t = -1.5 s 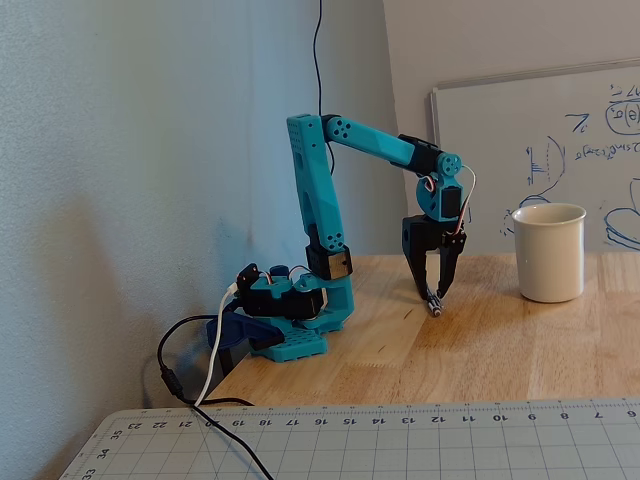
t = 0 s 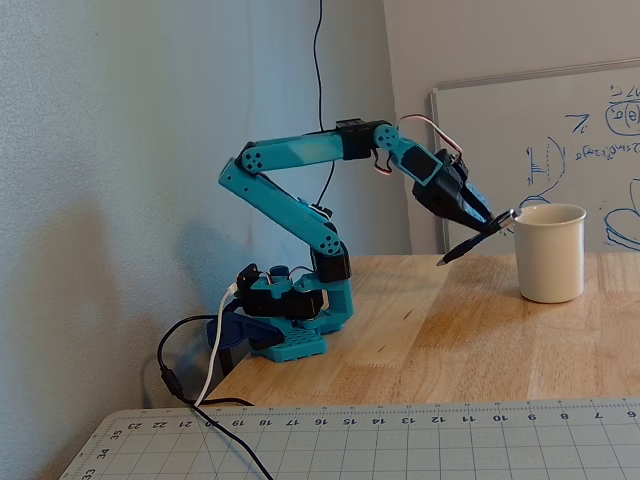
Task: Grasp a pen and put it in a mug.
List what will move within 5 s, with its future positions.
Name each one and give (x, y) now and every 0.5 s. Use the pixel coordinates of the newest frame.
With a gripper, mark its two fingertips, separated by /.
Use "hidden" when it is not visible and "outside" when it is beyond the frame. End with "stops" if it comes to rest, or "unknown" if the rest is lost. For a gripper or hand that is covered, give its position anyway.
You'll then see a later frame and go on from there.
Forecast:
dark pen with silver top: (481, 236) (505, 215) (528, 194) (548, 178) (550, 237) stops
black robot gripper: (490, 232)/(496, 224) (512, 205)/(515, 199) (534, 178)/(533, 174) (552, 156)/(549, 154) (552, 146)/(549, 144) (537, 166)/(535, 156) (489, 240)/(490, 232) (454, 296)/(456, 290) (435, 318)/(439, 312) (423, 326)/(428, 320) (423, 326)/(428, 320)

